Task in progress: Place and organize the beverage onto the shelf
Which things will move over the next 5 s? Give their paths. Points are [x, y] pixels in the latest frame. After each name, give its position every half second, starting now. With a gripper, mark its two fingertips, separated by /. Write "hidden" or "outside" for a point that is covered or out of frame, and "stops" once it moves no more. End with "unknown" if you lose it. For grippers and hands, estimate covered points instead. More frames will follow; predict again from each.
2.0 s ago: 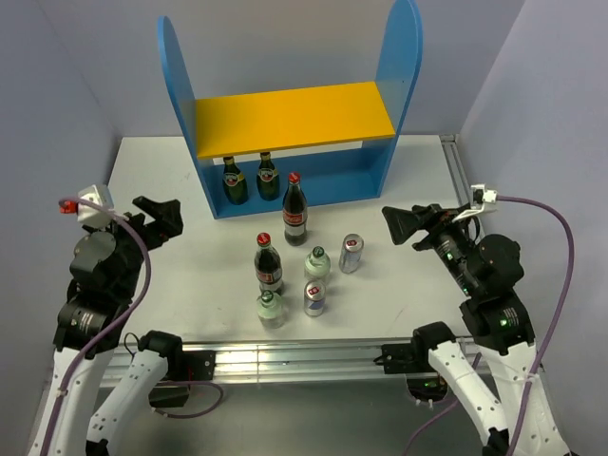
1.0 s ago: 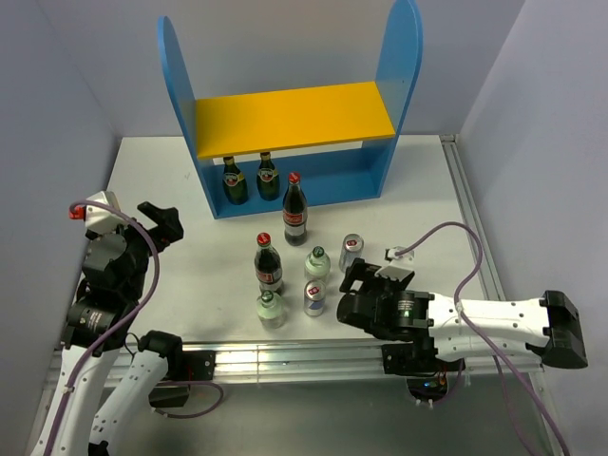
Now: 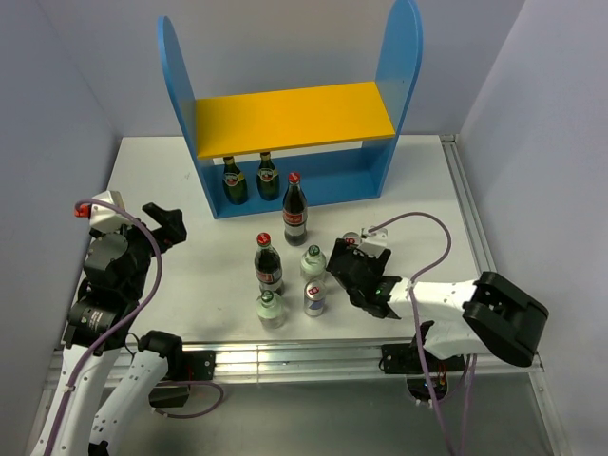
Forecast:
Red Bull can: [350, 252] hidden [365, 210] [389, 162] hidden hidden hidden [376, 91] stops
robot's right gripper: [336, 251]/[367, 258] [342, 244]/[361, 249] [346, 222]/[366, 227] [377, 119]/[400, 129] [369, 91]/[390, 98] [366, 92]/[387, 97] [358, 94]/[390, 103] [357, 102]/[392, 113] [340, 214]/[376, 217] [320, 306]/[354, 300] [317, 306]/[349, 301]

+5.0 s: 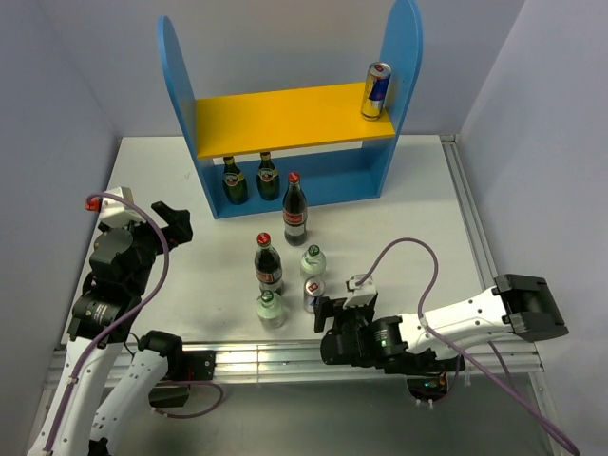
Red Bull can: [313, 295] [312, 293] [312, 291] hidden [365, 194] [357, 67] hidden hidden hidden [343, 93] [343, 93]
robot's left gripper: [152, 222]/[187, 211] [152, 222]/[187, 211] [152, 222]/[187, 211] [152, 222]/[187, 211] [152, 222]/[186, 211] [152, 222]/[186, 211] [151, 222]/[185, 211] [150, 222]/[185, 211] [150, 222]/[185, 211] [164, 221]/[198, 213] [198, 247]/[233, 240]
robot's right gripper: [316, 305]/[348, 300] [301, 306]/[333, 300] [297, 289]/[328, 284] [310, 281]/[331, 280] [337, 189]/[362, 192] [342, 64]/[368, 69] [331, 93]/[353, 93] [330, 93]/[355, 95] [321, 105]/[356, 107] [329, 159]/[368, 162] [327, 230]/[362, 229]

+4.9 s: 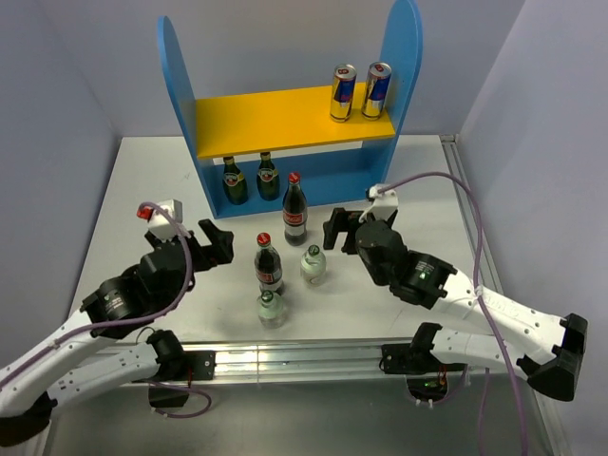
Coca-Cola glass bottle: [268, 267] [268, 267] [268, 267] [268, 267] hidden hidden [258, 242] [226, 133] [208, 95] [212, 87] [215, 84]
robot's left gripper: [196, 239]/[231, 233] [234, 273]/[272, 272] [240, 268]/[278, 268] [251, 252]/[287, 252] [255, 254]/[284, 255] [255, 253]/[280, 253] [246, 231]/[272, 232] [214, 133]/[243, 131] [191, 86]/[220, 82] [197, 77]/[224, 73] [195, 71]/[234, 65]
robot's right gripper: [325, 223]/[360, 223] [335, 243]/[368, 243] [339, 248]/[371, 248] [339, 253]/[372, 252] [340, 257]/[373, 256] stops

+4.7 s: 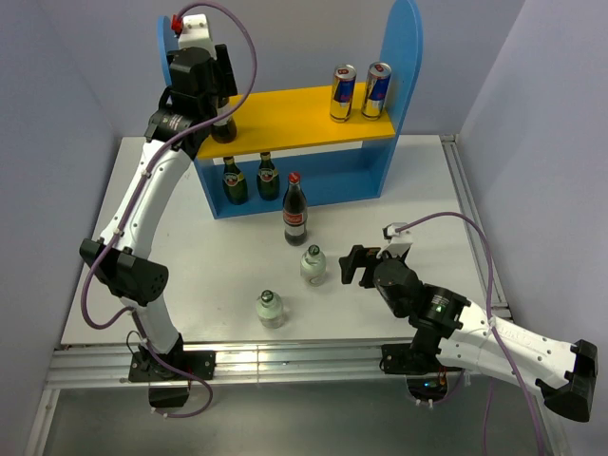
Coca-Cola glass bottle: [295, 211] [295, 211] [295, 211] [295, 211] [295, 211] [295, 210] [297, 209] [298, 207] [291, 175] [271, 106] [256, 87]
robot's left gripper: [198, 75]/[225, 72] [195, 72]/[234, 66] [177, 85]/[221, 79] [241, 200]/[276, 206] [277, 219]/[307, 226] [282, 218]/[313, 224] [287, 210]/[316, 215] [292, 206]/[313, 209] [286, 188]/[310, 193] [251, 96]/[280, 95] [242, 93]/[269, 91]

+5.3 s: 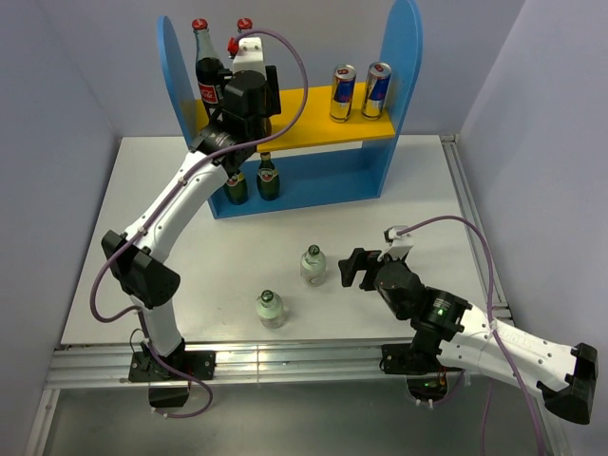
clear bottle with green cap: [313, 265] [313, 265] [313, 265] [313, 265] [313, 265] [313, 265] [314, 264] [320, 252] [327, 219] [344, 172] [360, 162]
robot's left gripper: [241, 90]/[268, 89] [234, 81]/[273, 76] [236, 97]/[277, 93] [215, 155]/[256, 153] [180, 207]/[220, 204] [168, 214]/[208, 209] [160, 215]/[199, 207] stops
robot's right gripper: [340, 262]/[371, 260] [340, 261]/[370, 260] [340, 261]/[371, 260] [341, 260]/[372, 260] [321, 297]/[346, 288] [312, 293]/[342, 286] [301, 273]/[332, 269] [304, 254]/[328, 254] [313, 223]/[338, 225] [331, 180]/[354, 186] [346, 178]/[368, 185]

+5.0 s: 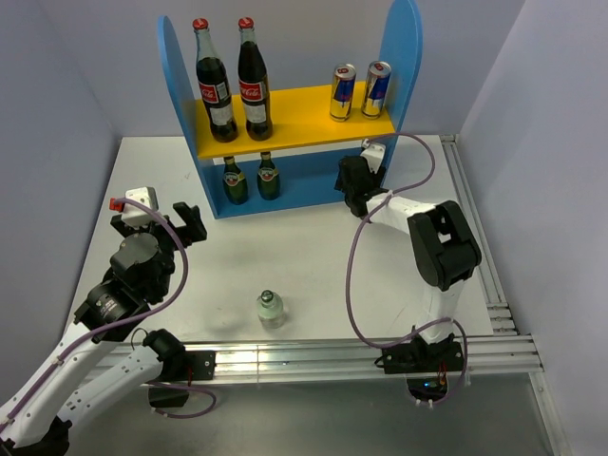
Red Bull can: [376, 90] [375, 84] [372, 75] stops
Red Bull can: [343, 92] [342, 87] [341, 80] stops
clear bottle with green cap: [360, 162] hidden hidden hidden [342, 157] stops
clear bottle with green cap: [271, 310] [271, 310] [271, 310] [271, 310] [271, 310] [271, 310] [271, 310] [271, 310] [269, 309] [267, 306] [267, 296]
robot's left gripper: [157, 214]/[196, 207] [157, 214]/[196, 206] [155, 215]/[194, 206] [153, 215]/[192, 207] [153, 216]/[192, 208] [152, 216]/[191, 207] [211, 222]/[246, 227] [256, 299]/[292, 311] [241, 313]/[276, 316] [258, 302]/[289, 303] [263, 281]/[288, 281]
robot's right gripper: [346, 178]/[368, 185] [344, 169]/[365, 176] [339, 154]/[364, 165] [336, 153]/[361, 164] [324, 158]/[351, 164] [330, 158]/[359, 165] [335, 189]/[367, 197] [363, 230]/[392, 237] [369, 244]/[398, 250] stops

